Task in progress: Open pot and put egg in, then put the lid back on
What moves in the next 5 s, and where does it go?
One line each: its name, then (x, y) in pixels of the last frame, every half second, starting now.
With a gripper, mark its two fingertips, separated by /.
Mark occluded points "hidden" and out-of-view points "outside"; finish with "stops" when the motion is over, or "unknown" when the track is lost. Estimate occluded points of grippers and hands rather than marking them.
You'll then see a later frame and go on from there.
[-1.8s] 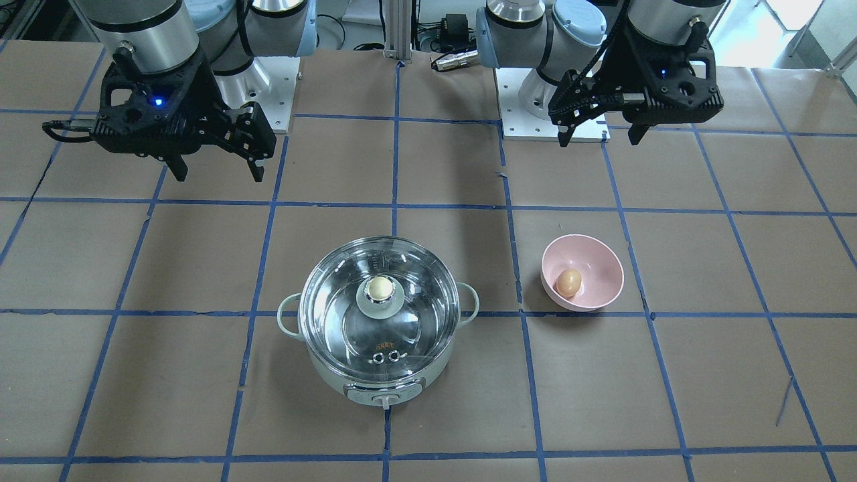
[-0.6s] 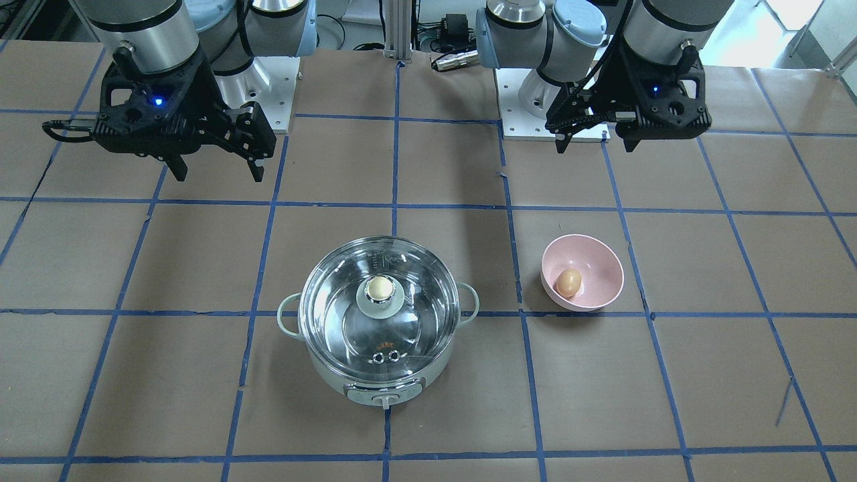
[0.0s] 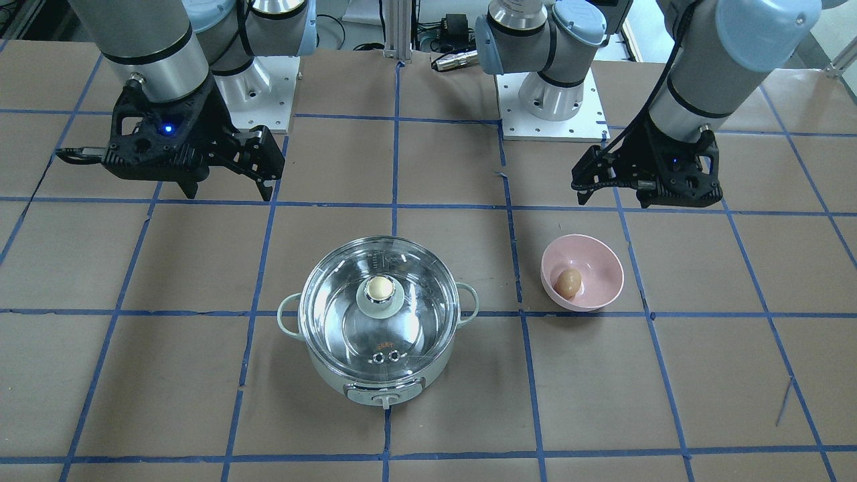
glass pot lid: (379, 304) (379, 304) (379, 304) (379, 304) (379, 304) (379, 304) (379, 304) (379, 304) (376, 302) (337, 283) (257, 247)
robot's left gripper: (638, 205)/(582, 202) (638, 238)/(586, 233) (632, 250)/(583, 245) (613, 271)/(565, 265) (604, 280)/(557, 274) (602, 281)/(556, 274) (601, 280)/(556, 270) (601, 280)/(556, 267) (601, 281)/(558, 265) (595, 284)/(555, 269) (588, 284)/(556, 272)
robot's right gripper: (267, 201)/(198, 197) (326, 239)/(261, 235) (387, 276)/(326, 275) (399, 297)/(340, 297) (400, 302)/(343, 302) (397, 302)/(355, 303) (389, 303)/(366, 303) (382, 300)/(379, 300) (377, 298)/(374, 298) (361, 284)/(358, 284) (245, 234)/(242, 234)

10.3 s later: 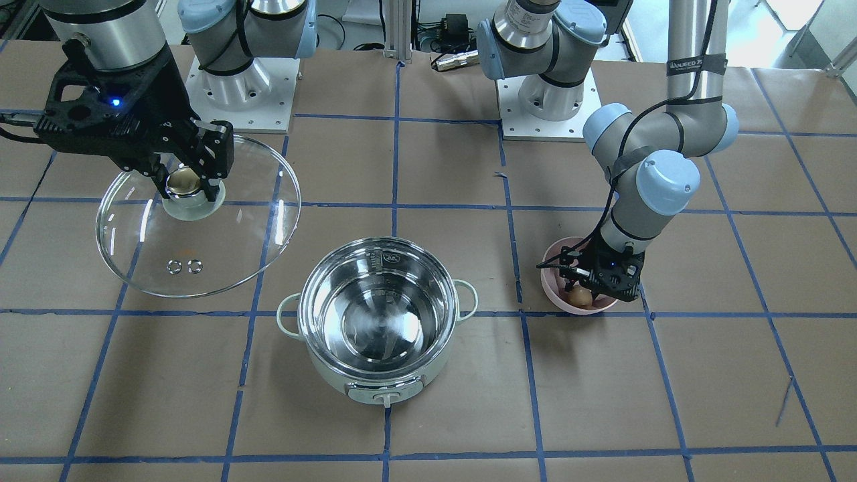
brown egg: (580, 296) (580, 297) (580, 297) (580, 297) (580, 297) (580, 298) (581, 299) (582, 299) (584, 297) (589, 286) (595, 276)

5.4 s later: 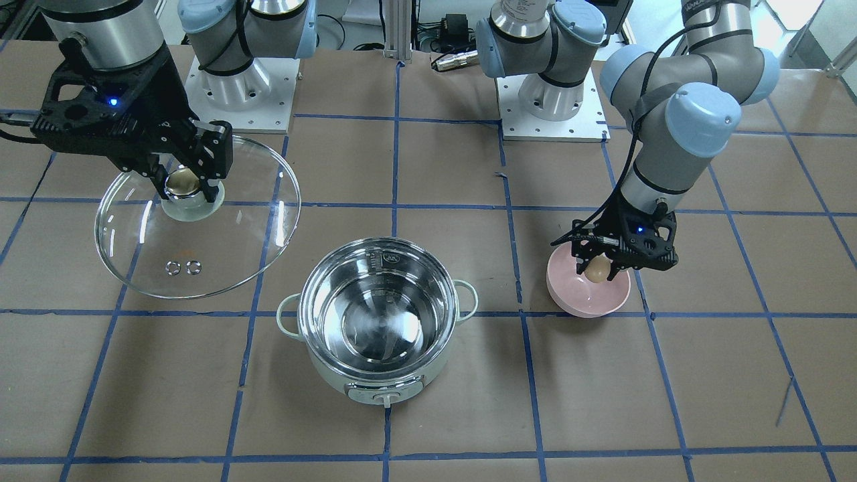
glass pot lid: (198, 216) (198, 216) (198, 216) (198, 216) (198, 216) (199, 214) (199, 213) (201, 216) (203, 219) (247, 245) (291, 271)
brown egg: (599, 268) (540, 278) (481, 287) (440, 300) (416, 315) (410, 331) (407, 346) stops
robot's left gripper: (604, 277)/(578, 272) (560, 265)/(531, 262) (485, 278)/(455, 276) (454, 311)/(425, 309) (426, 321)/(398, 318) (420, 327)/(392, 323) (424, 330)/(386, 324) (465, 309)/(413, 303) (547, 230)/(489, 226) (572, 168)/(508, 164) (626, 152)/(561, 150)
robot's right gripper: (194, 201)/(191, 200) (194, 201)/(191, 200) (194, 201)/(190, 201) (194, 201)/(190, 200) (194, 201)/(190, 200) (194, 199)/(191, 199) (196, 198)/(192, 198) (194, 197)/(190, 197) (199, 203)/(195, 203) (233, 231)/(230, 231) (301, 275)/(298, 275)

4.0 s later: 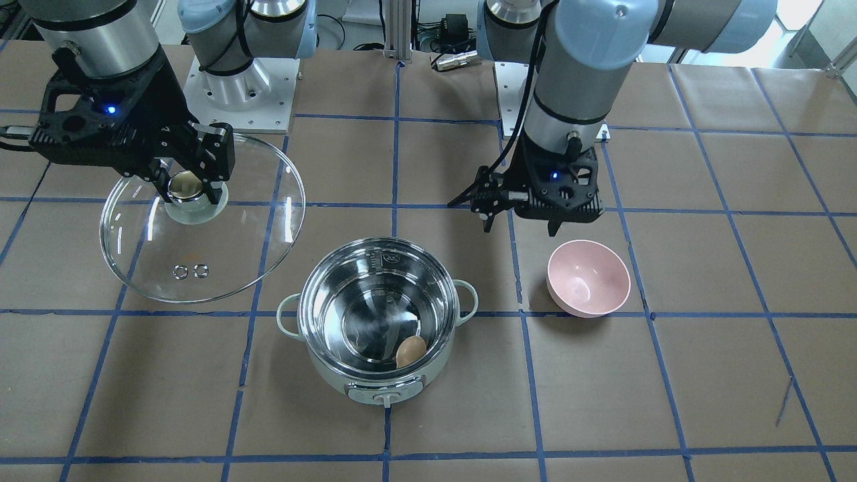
glass pot lid: (202, 218) (246, 244) (291, 271) (328, 289) (343, 283) (358, 278) (370, 276) (372, 291) (374, 305) stops
robot's left gripper: (547, 231)/(489, 227) (571, 168)/(508, 164) (626, 152)/(561, 150) (643, 142)/(577, 142) (642, 155)/(574, 154) (640, 154)/(573, 152) stops
robot's right gripper: (199, 203)/(195, 203) (232, 231)/(229, 231) (301, 275)/(298, 275) (331, 287)/(328, 287) (359, 282)/(356, 282) (371, 268)/(368, 267) (373, 263)/(370, 263) (373, 281)/(370, 280) (374, 294)/(371, 294) (378, 299)/(375, 298) (378, 301)/(376, 301)

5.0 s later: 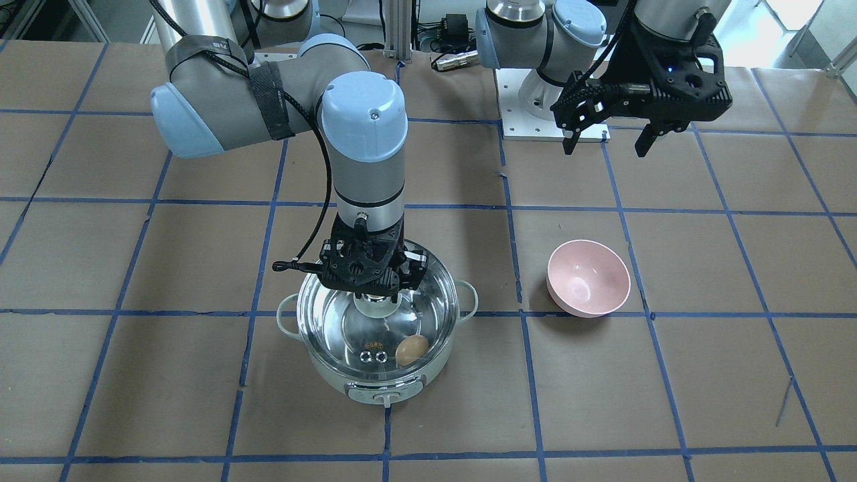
robot's right gripper: (378, 301)/(376, 301) (378, 301)/(375, 301) (378, 300)/(375, 300) (383, 299)/(380, 298) (381, 299)/(378, 298) (375, 299)/(373, 299) (392, 299)/(358, 296) (370, 258)/(304, 255) (256, 169)/(185, 167) (240, 157)/(168, 154) (240, 158)/(167, 155)

